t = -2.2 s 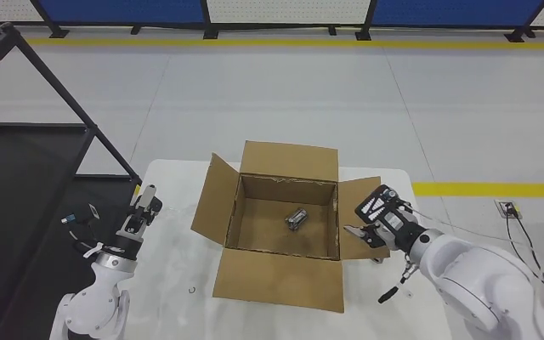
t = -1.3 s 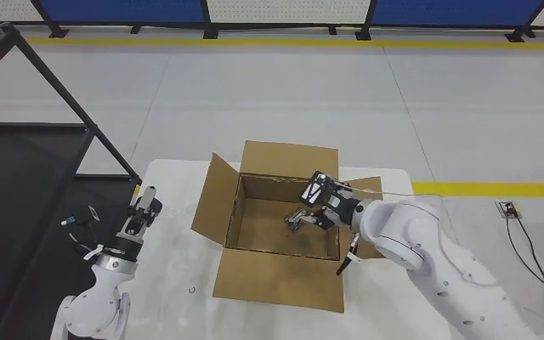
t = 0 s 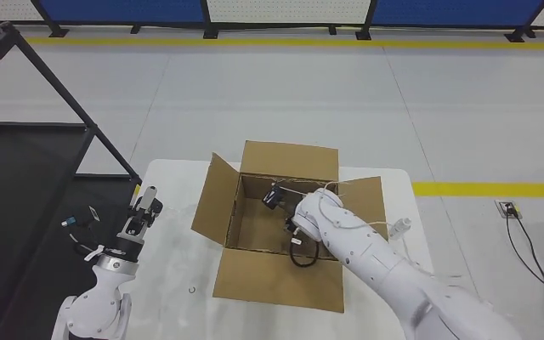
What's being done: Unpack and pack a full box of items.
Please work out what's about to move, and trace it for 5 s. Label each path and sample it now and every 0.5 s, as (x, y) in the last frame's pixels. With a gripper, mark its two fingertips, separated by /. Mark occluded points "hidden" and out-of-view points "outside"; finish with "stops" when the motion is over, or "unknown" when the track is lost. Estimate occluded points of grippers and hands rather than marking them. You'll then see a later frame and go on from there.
silver metal cylindrical part: hidden hidden hidden (286, 221) (283, 222) (280, 224) (277, 226) (274, 228) (271, 229) (268, 231) (264, 233)
robot's right gripper: (284, 232)/(311, 199) (284, 237)/(310, 204) (290, 230)/(304, 213) (278, 227)/(290, 209) (274, 212)/(284, 192) (273, 208)/(282, 188) (273, 208)/(282, 188) (271, 213)/(285, 183) (273, 205)/(273, 205) (264, 228)/(271, 201) (257, 238)/(273, 196)

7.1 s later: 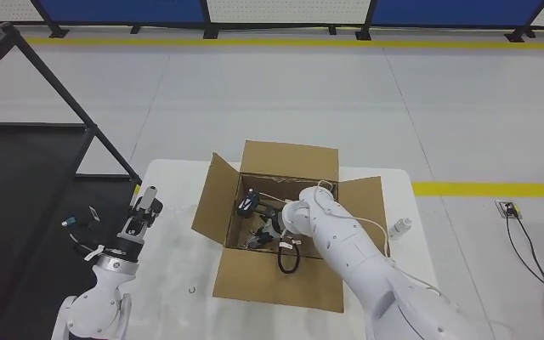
silver metal cylindrical part: (252, 241) (251, 241) (248, 239) (250, 233) (260, 230) (273, 232) (286, 233) (318, 236) (401, 263) (424, 283) (388, 275)
robot's right gripper: (249, 248)/(267, 219) (243, 253)/(268, 220) (245, 251)/(262, 229) (257, 229)/(257, 229) (260, 223)/(261, 223) (286, 240)/(287, 239) (296, 237)/(297, 236) (326, 238)/(327, 237) (422, 277)/(423, 277) (442, 296)/(443, 296) (394, 283)/(395, 282)

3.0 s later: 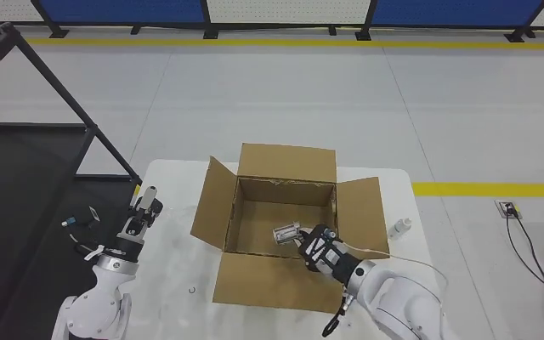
silver metal cylindrical part: (286, 233) (318, 236) (401, 263) (424, 283) (388, 275) (392, 270) stops
robot's right gripper: (296, 237)/(297, 236) (326, 238)/(327, 237) (422, 277)/(423, 277) (442, 296)/(443, 296) (394, 283)/(395, 282) (395, 275)/(395, 274) (399, 273)/(399, 272) (395, 282)/(399, 263) (394, 261)/(395, 260) (374, 242)/(374, 241) (341, 241)/(341, 240)

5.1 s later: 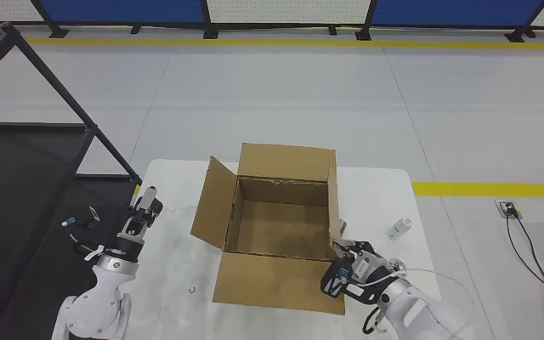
robot's right gripper: (336, 239)/(336, 238) (354, 238)/(368, 222) (370, 269)/(413, 227) (372, 252)/(409, 208) (360, 249)/(378, 200) (338, 251)/(348, 203) (365, 252)/(380, 202) (365, 252)/(380, 202) (389, 294)/(407, 244) (394, 285)/(415, 246) (389, 281)/(403, 251)

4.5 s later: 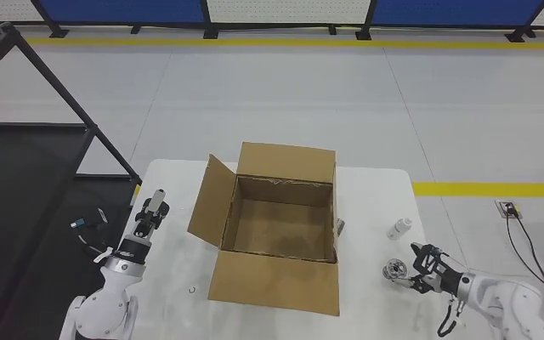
silver metal cylindrical part: (394, 269) (395, 268) (395, 252) (376, 224) (324, 215) (293, 210) (293, 210) (292, 212) (274, 208) (242, 196) (244, 200)
robot's left gripper: (158, 202)/(160, 192) (158, 202)/(160, 192) (158, 202)/(160, 192) (158, 202)/(160, 192) (158, 202)/(160, 192) (158, 202)/(160, 192) (158, 202)/(160, 192) (158, 202)/(160, 192) (156, 204)/(158, 194) (150, 214)/(152, 206) (150, 214)/(152, 206)
robot's right gripper: (394, 285)/(415, 246) (389, 281)/(403, 251) (389, 262)/(396, 243) (365, 237)/(376, 212) (283, 224)/(291, 196) (285, 224)/(292, 196) (285, 224)/(292, 196) (285, 224)/(292, 196) (268, 227)/(275, 201) (242, 204)/(248, 181) (242, 208)/(249, 188)

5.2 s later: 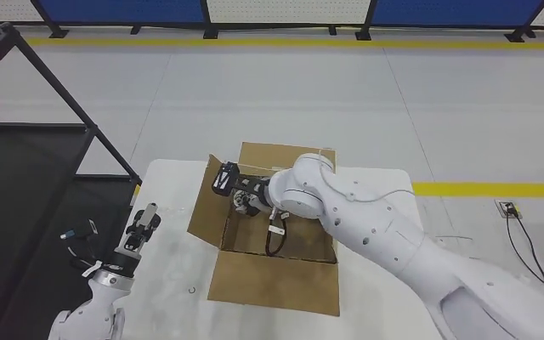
silver metal cylindrical part: (245, 202) (248, 214) (255, 219) stops
robot's left gripper: (150, 214)/(152, 206) (150, 214)/(152, 206) (150, 214)/(152, 206) (150, 214)/(152, 206) (150, 214)/(152, 206) (162, 210)/(169, 204) (168, 206)/(178, 200) (159, 194)/(171, 189) stops
robot's right gripper: (239, 209)/(247, 190) (243, 221)/(252, 206) (248, 227)/(261, 210) (244, 233)/(269, 202) (237, 219)/(264, 186) (233, 202)/(256, 164) (231, 197)/(249, 147) (323, 232)/(346, 175) (359, 235)/(375, 193) stops

